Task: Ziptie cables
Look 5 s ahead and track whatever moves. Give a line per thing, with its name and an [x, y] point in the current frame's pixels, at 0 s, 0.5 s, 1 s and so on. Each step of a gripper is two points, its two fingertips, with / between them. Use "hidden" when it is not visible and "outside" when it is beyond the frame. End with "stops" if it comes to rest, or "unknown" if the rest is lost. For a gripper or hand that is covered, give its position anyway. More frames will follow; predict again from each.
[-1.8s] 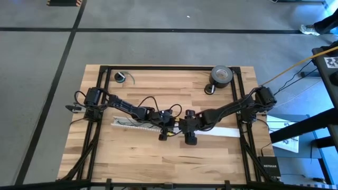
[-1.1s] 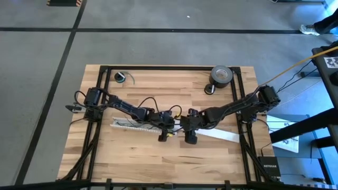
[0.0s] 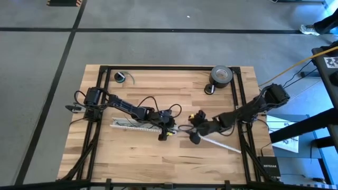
robot's left gripper: [176, 126]/[174, 134] [176, 126]/[175, 133] [176, 126]/[175, 133] [174, 126]/[173, 133] [169, 125]/[168, 132] stops
robot's right gripper: [185, 132]/[188, 122] [185, 138]/[188, 127] [190, 137]/[192, 129] [196, 133]/[196, 133] [195, 143]/[195, 143] [194, 139]/[195, 132] [188, 133]/[191, 123] [187, 140]/[189, 130] [185, 139]/[187, 128] [186, 138]/[189, 129] [187, 136]/[189, 130]

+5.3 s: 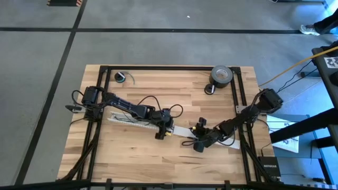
flat white duct cover: [206, 138] [208, 119] [207, 119] stops
robot's left gripper: [172, 125]/[170, 132] [171, 124]/[170, 132] [169, 124]/[168, 132] [169, 123]/[167, 132] [168, 124]/[166, 132] [168, 124]/[166, 132] [170, 123]/[168, 132] [167, 122]/[164, 132] [166, 122]/[163, 132] [168, 124]/[166, 134] [169, 124]/[167, 132]
robot's right gripper: [188, 137]/[189, 130] [190, 133]/[190, 131] [189, 113]/[194, 106] [185, 109]/[190, 101] [183, 111]/[187, 104] [182, 109]/[186, 104] [181, 111]/[183, 106] [180, 111]/[182, 105] [180, 111]/[182, 107] [183, 115]/[185, 108] [185, 122]/[187, 115]

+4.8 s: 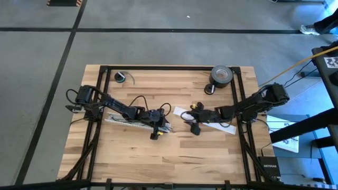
flat white duct cover: [205, 120] [205, 120] [205, 120] [204, 121] [204, 122] [204, 126] [203, 127] [201, 129] [196, 129] [195, 128] [192, 127]
robot's right gripper: [184, 122]/[186, 114] [184, 120]/[187, 111] [184, 119]/[188, 110] [184, 118]/[186, 113] [183, 119]/[185, 113] [179, 127]/[179, 120] [180, 128]/[180, 121] [179, 130]/[179, 124] [176, 130]/[176, 123] [174, 130]/[174, 123] [169, 129]/[169, 121]

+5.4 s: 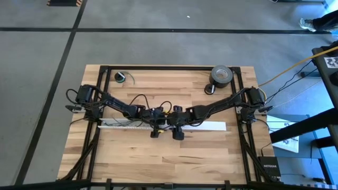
robot's left gripper: [168, 123]/[166, 131] [165, 120]/[163, 130] [157, 119]/[156, 129] [158, 122]/[157, 129] [158, 122]/[157, 129] [158, 123]/[157, 130] [158, 123]/[156, 130] [155, 120]/[154, 130] [157, 118]/[156, 128] [151, 118]/[151, 128] [153, 119]/[152, 129]
robot's right gripper: [170, 128]/[170, 121] [170, 128]/[170, 121] [170, 128]/[170, 121] [170, 128]/[170, 121] [167, 129]/[167, 122] [165, 129]/[165, 122] [165, 129]/[165, 122] [165, 129]/[165, 122] [165, 129]/[165, 122] [163, 129]/[164, 122] [160, 128]/[161, 121]

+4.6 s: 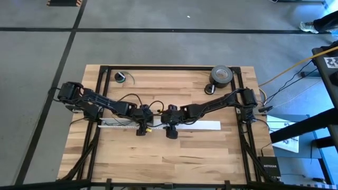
robot's right gripper: [163, 129]/[164, 122] [160, 128]/[160, 121] [160, 124]/[161, 116] [165, 127]/[165, 120] [163, 119]/[166, 108] [163, 129]/[164, 117] [161, 132]/[162, 120] [161, 130]/[162, 121] [161, 129]/[162, 121] stops

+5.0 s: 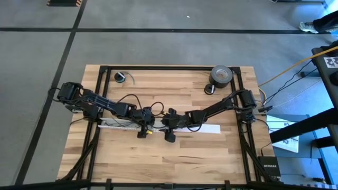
flat white duct cover: [187, 127] [187, 128] [186, 128] [183, 128] [183, 128] [183, 127] [183, 127] [183, 127] [181, 127] [178, 127] [174, 126]
robot's left gripper: [154, 122]/[153, 132] [154, 121]/[152, 131] [154, 122]/[153, 129] [154, 122]/[153, 129] [154, 122]/[153, 129] [155, 121]/[154, 130] [146, 118]/[144, 128] [148, 119]/[147, 128] [149, 120]/[148, 127] [146, 120]/[145, 128] [144, 121]/[143, 128]
robot's right gripper: [159, 128]/[160, 121] [159, 129]/[160, 122] [158, 130]/[159, 123] [155, 130]/[156, 123] [154, 128]/[156, 121] [155, 128]/[156, 121] [155, 128]/[156, 121] [155, 128]/[156, 121] [154, 128]/[155, 121] [148, 128]/[150, 121] [146, 128]/[147, 121]

